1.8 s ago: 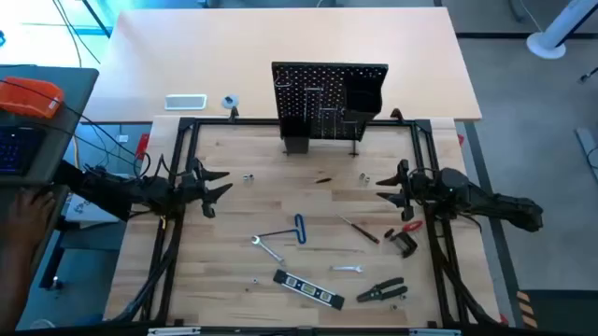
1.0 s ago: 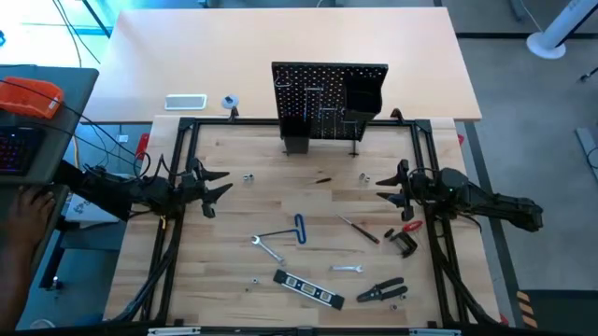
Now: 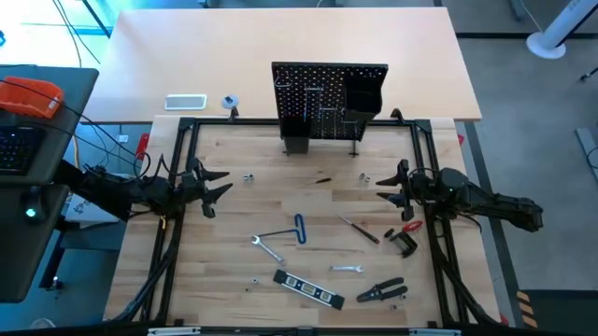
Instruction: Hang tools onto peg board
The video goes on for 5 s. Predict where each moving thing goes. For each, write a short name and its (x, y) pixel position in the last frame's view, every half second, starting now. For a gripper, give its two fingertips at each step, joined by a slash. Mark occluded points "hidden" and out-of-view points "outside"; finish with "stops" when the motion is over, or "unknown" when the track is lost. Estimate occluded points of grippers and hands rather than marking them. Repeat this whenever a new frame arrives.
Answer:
robot's left gripper: (230, 174)/(233, 184) (230, 174)/(233, 184) (230, 174)/(233, 184) (230, 174)/(233, 184) (230, 174)/(233, 184) (230, 174)/(233, 184) (207, 153)/(208, 162) (181, 131)/(186, 145) (222, 154)/(225, 166) (247, 189)/(249, 200) (254, 188)/(256, 199)

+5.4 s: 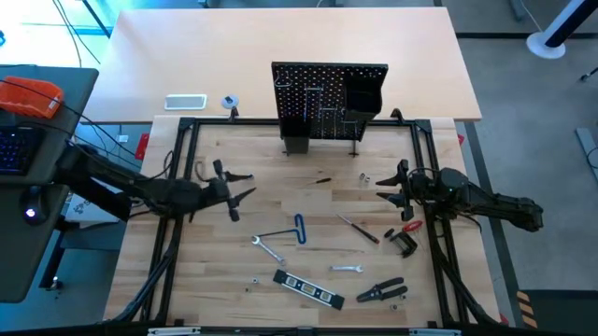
silver hex nut: (246, 177) (246, 177) (246, 177) (246, 177) (246, 177) (246, 177) (245, 182) (256, 179) (283, 158) (318, 129) (314, 122)
robot's left gripper: (253, 177)/(257, 188) (238, 179)/(242, 188) (238, 176)/(243, 184) (240, 175)/(245, 183) (247, 177)/(250, 184) (246, 180)/(248, 183) (246, 184)/(247, 186) (252, 185)/(253, 188) (286, 154)/(287, 158) (323, 122)/(324, 126) (322, 119)/(323, 124)

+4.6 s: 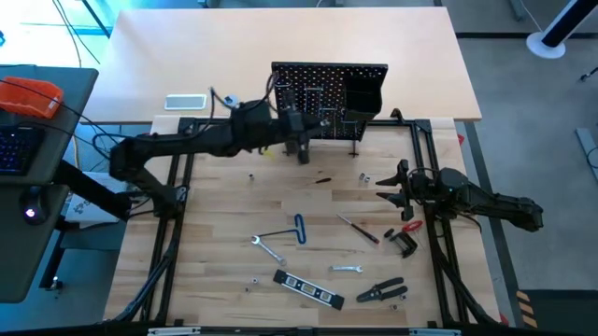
silver hex nut: (325, 123) (311, 122) (307, 141) (303, 160) (299, 179) (304, 180) (308, 182) stops
robot's left gripper: (329, 118)/(330, 123) (314, 120)/(315, 124) (286, 140)/(287, 144) (286, 162)/(286, 166) (303, 179)/(302, 182) (310, 180)/(308, 183) (313, 183)/(312, 186) stops
robot's right gripper: (376, 193)/(375, 184) (376, 193)/(375, 184) (376, 193)/(375, 184) (403, 174)/(401, 164) (382, 180)/(384, 169) (340, 191)/(340, 175) (313, 188)/(312, 173) (305, 189)/(304, 175) (306, 189)/(305, 180) stops

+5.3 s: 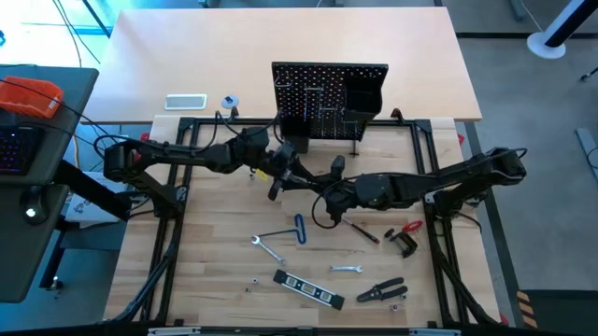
silver hex nut: (310, 182) (319, 177) (338, 133) hidden hidden hidden hidden hidden hidden hidden hidden
robot's left gripper: (315, 179)/(312, 187) (314, 175)/(311, 185) (312, 182)/(308, 193) (303, 196)/(300, 208) (297, 204)/(293, 215) (293, 206)/(290, 217) (293, 206)/(289, 217) (274, 181)/(276, 193) (257, 171)/(262, 181) (246, 174)/(252, 182) (249, 177)/(254, 183)
robot's right gripper: (307, 185)/(307, 181) (318, 177)/(318, 173) (351, 131)/(355, 127) (366, 94)/(369, 89) (361, 89)/(365, 84) (361, 93)/(366, 84) (362, 95)/(370, 81) (371, 131)/(376, 116) (369, 165)/(371, 151) (356, 190)/(357, 177) (343, 199)/(344, 186)

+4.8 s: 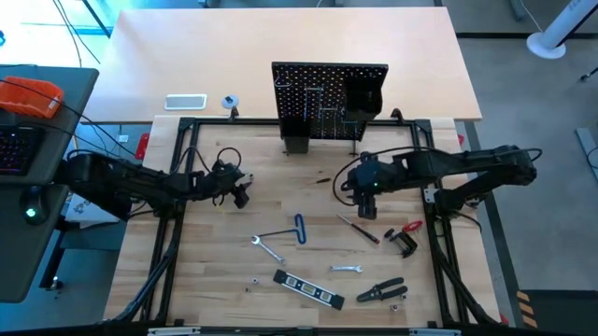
silver hex nut: (251, 176) (253, 176) (254, 176) (273, 190) (291, 193) (293, 194) (293, 198) (293, 202) (295, 202) (303, 190) (312, 177)
robot's left gripper: (246, 175)/(251, 183) (252, 176)/(257, 182) (257, 177)/(258, 178) (277, 191)/(277, 193) (294, 196)/(293, 199) (297, 198)/(296, 200) (296, 203)/(295, 206) (295, 205)/(294, 207) (295, 208)/(293, 210) (296, 206)/(294, 209) (298, 196)/(293, 206)
robot's right gripper: (347, 197)/(348, 184) (341, 200)/(342, 187) (340, 199)/(341, 186) (334, 212)/(331, 198) (316, 213)/(312, 201) (303, 214)/(300, 201) (296, 210)/(294, 198) (295, 210)/(292, 198) (290, 210)/(288, 202) (290, 207)/(289, 200) (298, 192)/(298, 185)

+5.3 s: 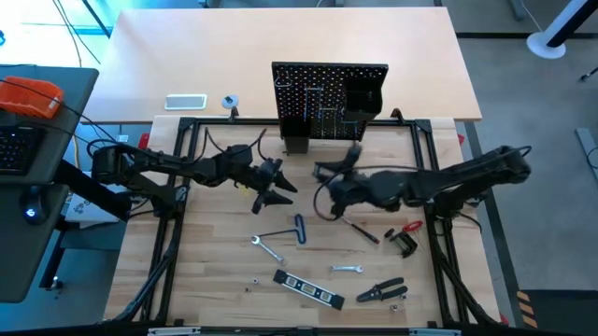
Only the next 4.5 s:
silver hex nut: (317, 170) (344, 112) hidden hidden hidden hidden (368, 105) stops
robot's left gripper: (297, 192)/(293, 202) (294, 200)/(291, 211) (293, 204)/(290, 215) (293, 205)/(290, 216) (293, 205)/(290, 216) (293, 205)/(289, 216) (283, 219)/(279, 229) (267, 245)/(263, 254) (254, 262)/(252, 273) (246, 280)/(243, 291)
robot's right gripper: (314, 171)/(316, 163) (348, 109)/(354, 101) (359, 99)/(364, 92) (355, 102)/(361, 93) (355, 100)/(363, 88) (363, 120)/(368, 106) (363, 174)/(362, 159) (347, 210)/(344, 197) (341, 219)/(337, 207) (338, 218)/(334, 205)

